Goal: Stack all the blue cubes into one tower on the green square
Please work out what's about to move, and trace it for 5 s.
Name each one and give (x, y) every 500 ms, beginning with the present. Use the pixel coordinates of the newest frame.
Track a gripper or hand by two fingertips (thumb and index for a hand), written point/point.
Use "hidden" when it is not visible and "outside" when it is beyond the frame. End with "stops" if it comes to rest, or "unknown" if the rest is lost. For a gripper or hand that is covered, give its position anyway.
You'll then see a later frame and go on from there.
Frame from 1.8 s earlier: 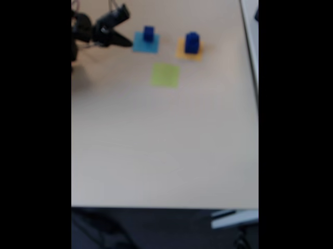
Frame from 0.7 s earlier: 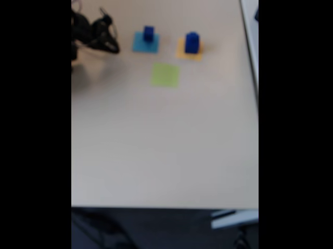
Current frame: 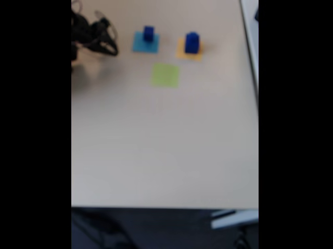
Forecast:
gripper: (117, 57)/(117, 57) (116, 58)/(116, 58) (116, 58)/(116, 58) (116, 59)/(116, 59) (116, 59)/(116, 59) (116, 59)/(116, 59) (106, 63)/(106, 63) (106, 63)/(106, 63) (110, 65)/(111, 65) (114, 66)/(114, 66) (115, 61)/(115, 61)

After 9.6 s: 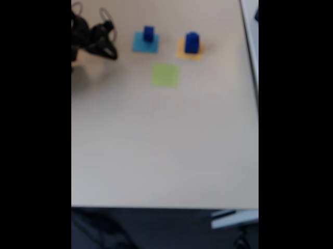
small blue cube: (149, 34) (149, 34) (149, 34) (149, 34) (149, 34) (149, 34) (149, 34) (142, 28) (142, 32) (147, 39) (148, 39)
tiny blue cube: hidden hidden hidden hidden hidden hidden hidden (149, 38) (151, 38) (156, 38) (155, 39)
human hand: outside outside outside outside outside outside outside (154, 18)/(136, 17) (150, 29)/(137, 28) (155, 32)/(145, 35) (160, 40)/(144, 37)

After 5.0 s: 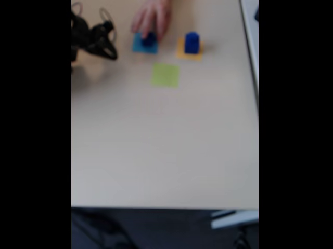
tiny blue cube: (155, 39) (155, 40) (147, 34) stops
human hand: (160, 40)/(144, 37) (160, 40)/(144, 41) (152, 35)/(141, 35) (151, 30)/(148, 32) (152, 29)/(149, 32) outside outside outside outside outside outside

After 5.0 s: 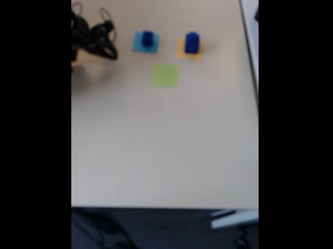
gripper: (115, 61)/(115, 61) (115, 61)/(115, 61) (115, 61)/(115, 61) (115, 61)/(115, 61) (115, 61)/(115, 61) (115, 61)/(115, 61) (115, 61)/(115, 61) (122, 56)/(122, 56) (135, 41)/(135, 41) (138, 35)/(138, 35) (137, 39)/(137, 39)

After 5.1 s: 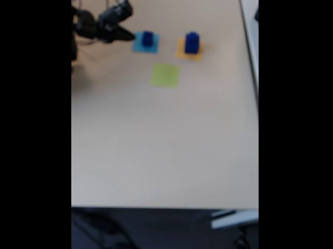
gripper: (137, 40)/(137, 40) (139, 39)/(139, 39) (144, 38)/(144, 38) (152, 33)/(152, 33) (159, 29)/(159, 29) (161, 29)/(161, 29) (160, 31)/(161, 33) (159, 29)/(162, 32) (164, 30)/(167, 35) (166, 28)/(170, 34) (166, 28)/(170, 34)

